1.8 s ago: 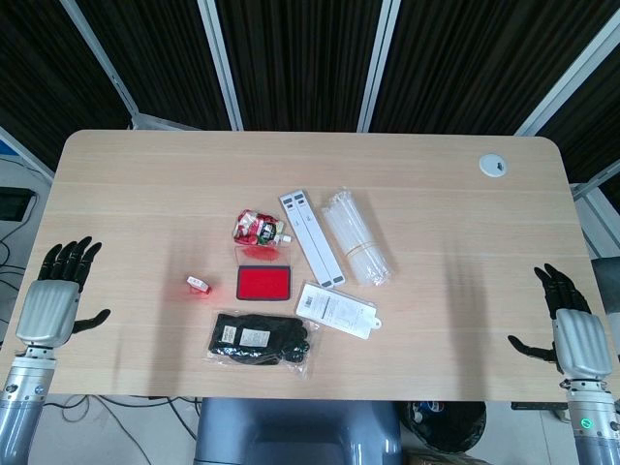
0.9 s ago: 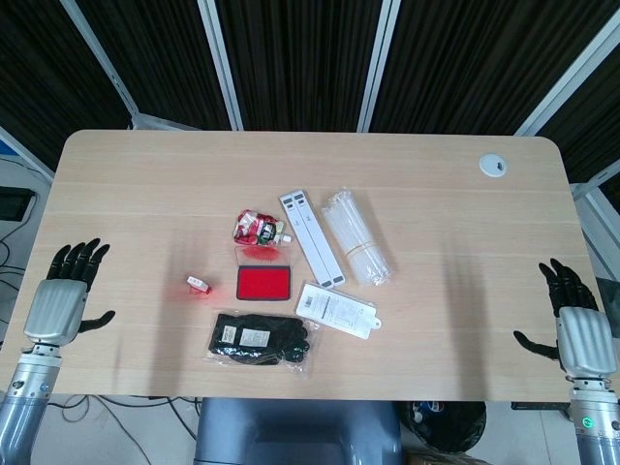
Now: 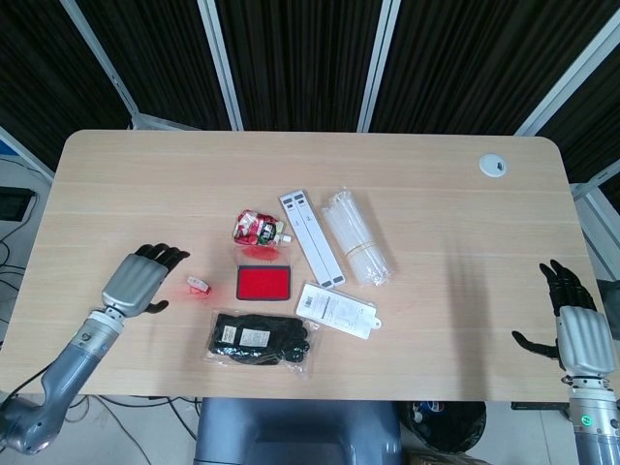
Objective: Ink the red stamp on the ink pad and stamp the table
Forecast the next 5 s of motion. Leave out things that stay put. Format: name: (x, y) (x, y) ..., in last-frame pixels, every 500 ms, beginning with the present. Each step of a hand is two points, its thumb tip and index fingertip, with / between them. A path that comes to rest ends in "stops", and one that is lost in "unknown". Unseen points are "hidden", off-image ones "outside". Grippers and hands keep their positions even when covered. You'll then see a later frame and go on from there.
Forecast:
small red stamp with white label: (198, 285) (198, 285) (198, 285) (198, 285) (198, 285) (198, 286) (199, 284) (207, 280) (228, 276) (245, 275) (251, 280)
left robot hand: (167, 302)/(189, 255) (186, 295)/(205, 266) (190, 294)/(205, 273) (191, 294)/(204, 276) (192, 294)/(203, 279) (193, 293)/(203, 281) (196, 290)/(203, 279) (202, 286)/(209, 274) (223, 281)/(230, 270) (240, 281)/(248, 269) (246, 286)/(254, 274)

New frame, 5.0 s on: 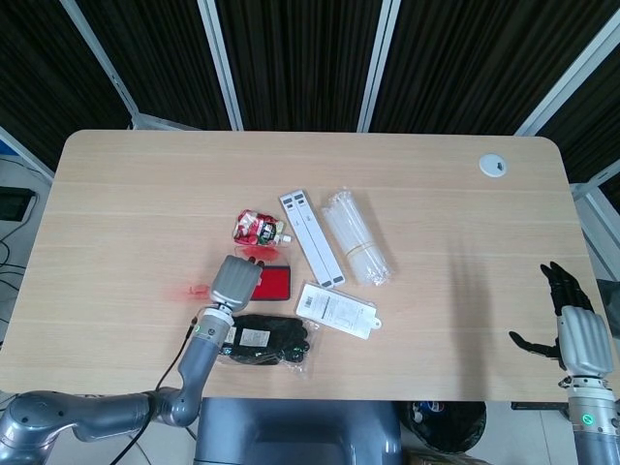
small red stamp with white label: (251, 280) (251, 282) (252, 281) (253, 280) (252, 282) (252, 281) (251, 271) (220, 271) (199, 272) (193, 275) (193, 280)
left robot hand: (246, 286)/(254, 274) (246, 287)/(254, 276) (247, 287)/(255, 275) (248, 286)/(256, 274) (247, 288)/(255, 276) (247, 287)/(255, 275) (246, 277)/(254, 265) (216, 277)/(222, 265) (195, 278)/(201, 266) (189, 280)/(195, 269) (190, 285)/(195, 274)

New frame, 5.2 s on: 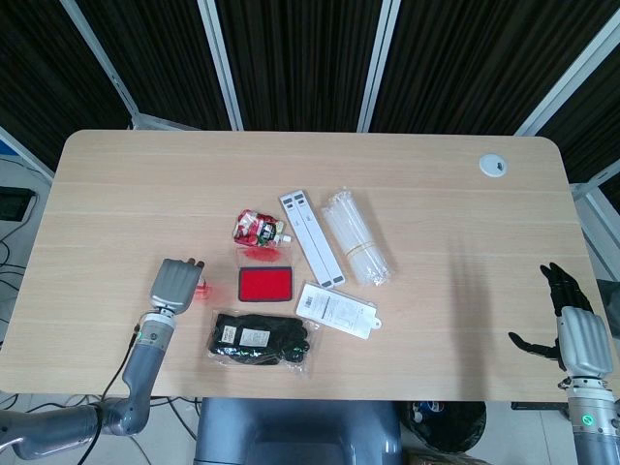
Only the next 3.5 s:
left robot hand: (190, 288)/(196, 276) (188, 290)/(194, 278) (187, 291)/(193, 279) (186, 291)/(192, 279) (184, 292)/(190, 280) (182, 294)/(189, 280) (179, 297)/(191, 268) (176, 301)/(190, 243)

